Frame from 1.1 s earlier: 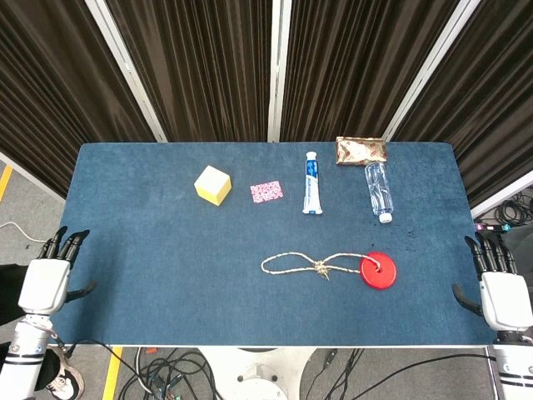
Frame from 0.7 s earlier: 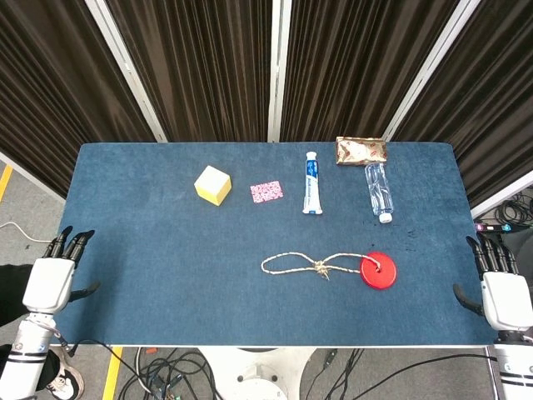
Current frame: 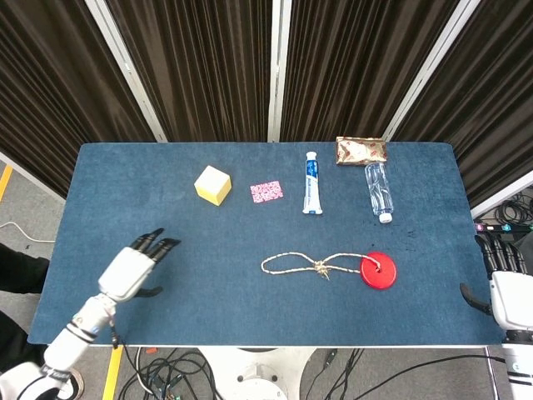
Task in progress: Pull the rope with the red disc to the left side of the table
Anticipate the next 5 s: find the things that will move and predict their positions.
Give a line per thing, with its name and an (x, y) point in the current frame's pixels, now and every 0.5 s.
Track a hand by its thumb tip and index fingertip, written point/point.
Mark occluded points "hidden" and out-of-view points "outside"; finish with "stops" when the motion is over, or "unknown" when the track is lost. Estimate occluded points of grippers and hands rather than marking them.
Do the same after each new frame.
red disc: (378, 270) (378, 270) (378, 270) (378, 270) (376, 270) (349, 269) (263, 263) (173, 253) (142, 248) stops
knotted beige rope: (317, 264) (317, 264) (317, 264) (317, 264) (315, 266) (290, 271) (203, 255) (117, 238) (111, 246) (132, 260) (122, 257)
left robot hand: (162, 288)/(181, 241) (218, 282)/(250, 245) (233, 288)/(268, 255) (245, 293)/(282, 263) (245, 291)/(280, 263) (224, 280)/(242, 264) (140, 254)/(149, 241) (65, 235)/(70, 221) (84, 247)/(91, 225) (126, 258)/(136, 223) (113, 247)/(125, 201)
right robot hand: (461, 283)/(476, 236) (473, 285)/(490, 238) (484, 285)/(506, 239) (488, 285)/(510, 239) (490, 285)/(512, 239) (490, 284)/(512, 238) (483, 282)/(503, 236) (475, 282)/(494, 236) stops
human hand: outside outside outside (19, 237)/(33, 236) (38, 208)/(52, 207) (29, 246)/(41, 246) (24, 251)/(35, 251) (26, 218)/(37, 217) (27, 223)/(37, 224) (24, 250)/(34, 252) (26, 227)/(37, 226)

